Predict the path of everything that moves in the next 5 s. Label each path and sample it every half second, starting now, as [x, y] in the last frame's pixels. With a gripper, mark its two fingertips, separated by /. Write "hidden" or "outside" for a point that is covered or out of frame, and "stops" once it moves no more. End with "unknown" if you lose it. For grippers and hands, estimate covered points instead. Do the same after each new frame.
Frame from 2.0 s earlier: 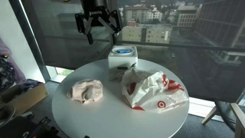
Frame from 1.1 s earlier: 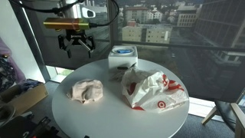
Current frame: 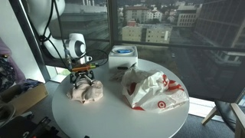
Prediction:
pink cloth: [86, 91] [87, 92] [89, 90] [91, 88] [101, 81] [118, 68] [126, 59] [131, 59] [133, 64] [135, 70] [135, 82]
gripper: [90, 85]/[77, 88] [92, 87]/[84, 89] [90, 80]/[89, 80] [92, 78]/[90, 78] [106, 65]/[105, 66] [120, 49]/[119, 49] [129, 33]/[128, 33] [136, 30]/[135, 31] [141, 29]/[140, 30] [137, 50]/[136, 51] [136, 75]/[135, 75]

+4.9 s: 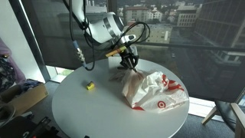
white towel: [122, 75] [122, 75] [122, 75] [122, 75] [122, 75] [123, 75] [123, 75] [123, 75] [121, 73] [118, 66] [127, 54]
gripper: [136, 73]/[135, 73] [136, 75]/[136, 75] [141, 74]/[134, 76] [124, 54]/[115, 57] [117, 56]/[107, 60] [119, 69]/[110, 73] [123, 78]/[115, 79] [120, 79]/[117, 79] [115, 72]/[114, 72] [119, 55]/[118, 55] [127, 37]/[126, 37]

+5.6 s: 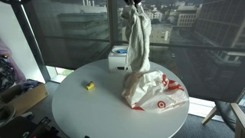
pink cloth: [134, 85] [135, 87] [135, 87] hidden hidden hidden [146, 88] [146, 88] [144, 85] stops
white towel: [138, 40] [138, 58] [128, 59] [128, 72] [129, 80] [130, 84] [133, 90] [135, 90] [134, 90] [128, 92] [123, 94]
gripper: [141, 13]/[139, 13] [135, 29]/[134, 29] [125, 27]/[124, 27] [127, 51]/[126, 51] [136, 69]/[135, 68] [138, 71]/[137, 71] [142, 90]/[141, 90] [150, 86]/[145, 87] [146, 63]/[135, 65] [116, 63]/[106, 63] [119, 71]/[109, 72]

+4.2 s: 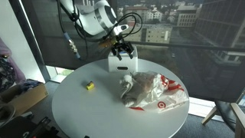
pink cloth: [143, 84] [143, 85] [143, 85] [143, 85] [143, 85] [141, 84] [139, 82] [127, 81] [124, 80] stops
white towel: [132, 90] [126, 93] [123, 94] [123, 94] [123, 94] [121, 93] [117, 93] [107, 94] [105, 94] stops
white and red plastic bag: [155, 92] [155, 92] [155, 92] [155, 92] [155, 92] [151, 90] [144, 87] [132, 85] [129, 85] stops
gripper: [132, 58]/[122, 60] [115, 67]/[104, 67] [121, 73]/[111, 74] [125, 77]/[115, 76] [130, 80]/[120, 80] [128, 85]/[123, 84] [116, 84]/[116, 84] [101, 83]/[100, 83] [110, 80]/[103, 77] [109, 76]/[98, 71] [101, 84]/[88, 80]

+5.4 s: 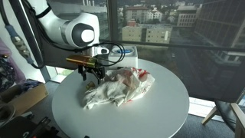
pink cloth: [123, 80] [123, 80] [123, 80] [123, 80] [123, 80] [122, 81] [121, 82] [120, 83] stops
white towel: [105, 94] [105, 94] [105, 95] [107, 94] [112, 91] [116, 85] [120, 84] [123, 87] [126, 88] [127, 87] [127, 86]
gripper: [99, 84]/[85, 80] [98, 94]/[85, 90] [96, 104]/[85, 100] [93, 104]/[89, 102] [101, 91]/[100, 91] [111, 75]/[110, 74] [116, 71]/[116, 71] [124, 80]/[123, 80] [127, 84]/[125, 83] [130, 82]/[123, 79] [123, 83]/[115, 79]

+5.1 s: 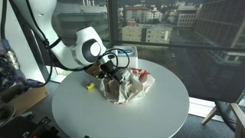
white towel: [127, 86] [127, 86] [127, 85] [127, 85] [127, 85] [127, 85] [128, 86] [129, 86] [130, 87] [131, 88] [132, 89]
small yellow can: [90, 85] [90, 85] [90, 85] [89, 85] [86, 85] [88, 83] [90, 80] hidden hidden hidden hidden
gripper: [121, 83]/[113, 80] [100, 87]/[89, 86] [77, 84]/[66, 81] [90, 85]/[81, 80] [92, 89]/[85, 86] [89, 87]/[85, 85] [100, 78]/[97, 77] [117, 72]/[113, 70] [120, 79]/[116, 77] [122, 81]/[118, 78] [121, 80]/[115, 76]

